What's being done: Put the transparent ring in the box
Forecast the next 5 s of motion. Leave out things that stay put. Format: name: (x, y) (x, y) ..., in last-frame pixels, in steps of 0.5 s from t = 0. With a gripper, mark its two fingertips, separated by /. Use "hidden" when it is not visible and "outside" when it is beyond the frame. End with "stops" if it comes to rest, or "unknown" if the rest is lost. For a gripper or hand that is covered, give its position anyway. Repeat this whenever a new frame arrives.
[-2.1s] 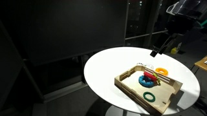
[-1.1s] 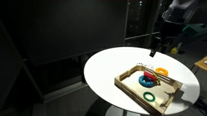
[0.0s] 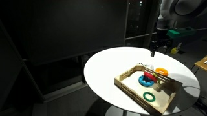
gripper: (164, 54)/(153, 57) (161, 56)/(151, 58) (160, 55)/(150, 58) (161, 55)/(151, 57) (162, 57)/(153, 59) (161, 61)/(151, 63) (159, 62)/(150, 64) (157, 63)/(148, 65) (157, 64)/(148, 66) (157, 65)/(148, 67) (156, 66)/(150, 68)

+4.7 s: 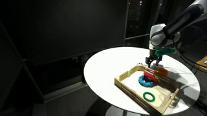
transparent ring: (148, 67) (148, 67) (148, 66) (149, 65) (149, 61) (150, 57) (150, 60) (151, 63) (151, 70) (152, 74) (151, 76)
gripper: (156, 66)/(149, 68) (155, 67)/(151, 68) (154, 67)/(151, 67) (153, 65)/(151, 66) (153, 61)/(151, 62) (154, 57)/(151, 58) (154, 58)/(152, 59) (155, 63)/(152, 64) (155, 68)/(152, 69) (157, 71)/(154, 73) (159, 68)/(153, 74)

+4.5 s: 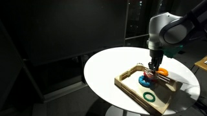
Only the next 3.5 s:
gripper: (157, 71)/(154, 73) (159, 68)/(153, 74) (160, 68)/(153, 74) (162, 66)/(155, 71) (163, 62)/(156, 67) (169, 55)/(161, 59) (175, 48)/(166, 51) (182, 40)/(174, 42)

